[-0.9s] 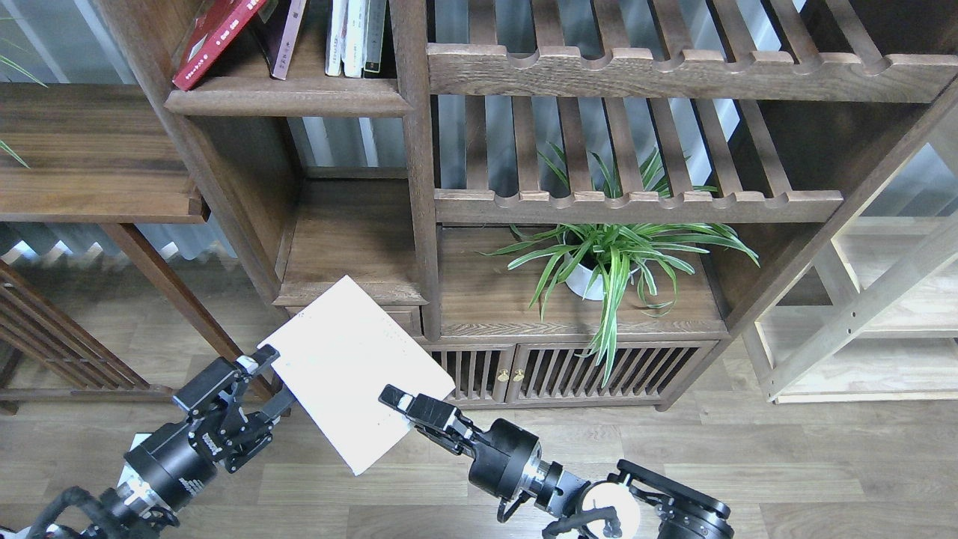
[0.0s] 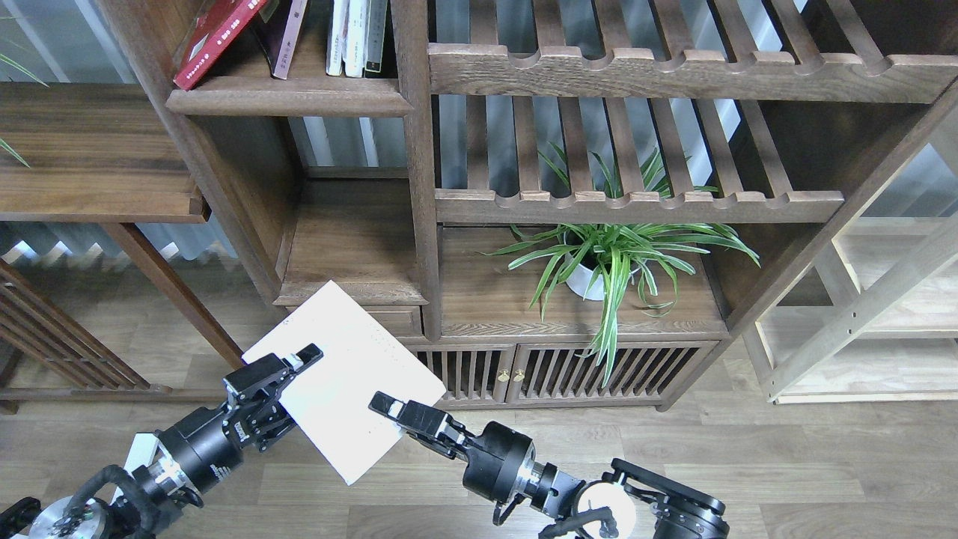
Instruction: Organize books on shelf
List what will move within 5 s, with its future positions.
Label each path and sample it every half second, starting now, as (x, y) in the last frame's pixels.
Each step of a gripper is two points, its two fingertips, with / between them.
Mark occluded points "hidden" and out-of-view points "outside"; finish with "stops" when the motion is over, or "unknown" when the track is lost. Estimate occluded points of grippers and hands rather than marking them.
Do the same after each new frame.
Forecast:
white book: (344, 382) (343, 378) (342, 374) (326, 358) (295, 304) (190, 171) (125, 24) (127, 4) (164, 3) (198, 2) (231, 2)
robot's left gripper: (318, 350)/(345, 379) (327, 351)/(336, 359) (335, 350)/(336, 352) (317, 338)/(318, 339) (298, 300)/(299, 301) (198, 156)/(199, 158) outside outside outside outside outside
robot's right gripper: (379, 398)/(376, 402) (380, 397)/(377, 402) (382, 395)/(377, 403) (417, 351)/(385, 398) (505, 341)/(464, 386) (525, 333)/(482, 374) (523, 329)/(481, 370) stops

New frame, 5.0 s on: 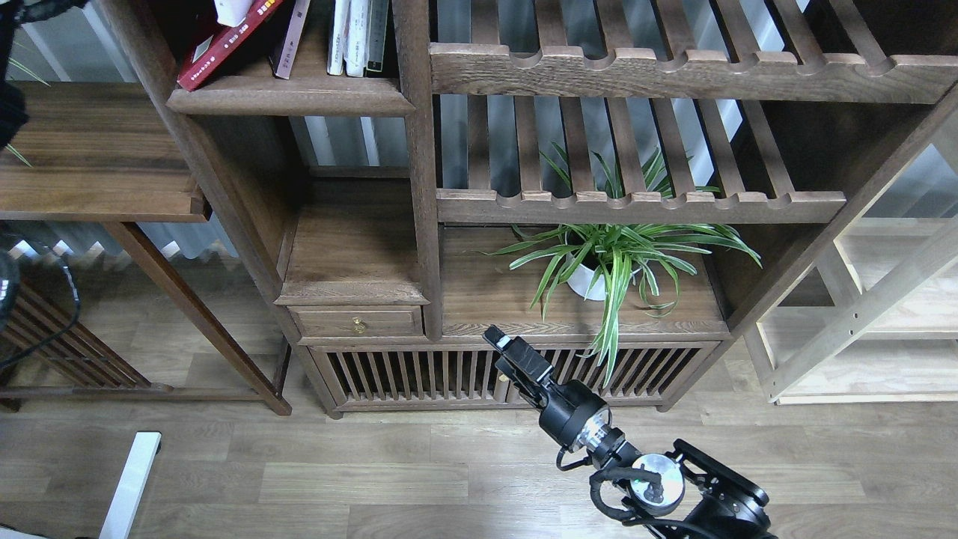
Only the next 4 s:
white book: (232, 2) (237, 3) (239, 4) (229, 12) (229, 24) stops
red book: (235, 27) (244, 28) (253, 30) stops
thin mauve book: (290, 30) (295, 30) (314, 30) stops
robot's left gripper: outside outside outside outside outside (248, 54)/(312, 120) (359, 209)/(407, 264) (390, 239)/(439, 290) (375, 245)/(426, 297)
robot's right gripper: (517, 327)/(474, 368) (521, 337)/(477, 378) (528, 346)/(483, 384) (530, 325)/(483, 361) (515, 315)/(467, 353) (513, 308)/(463, 346) (534, 287)/(482, 320) (532, 275)/(479, 310) (569, 242)/(511, 272)

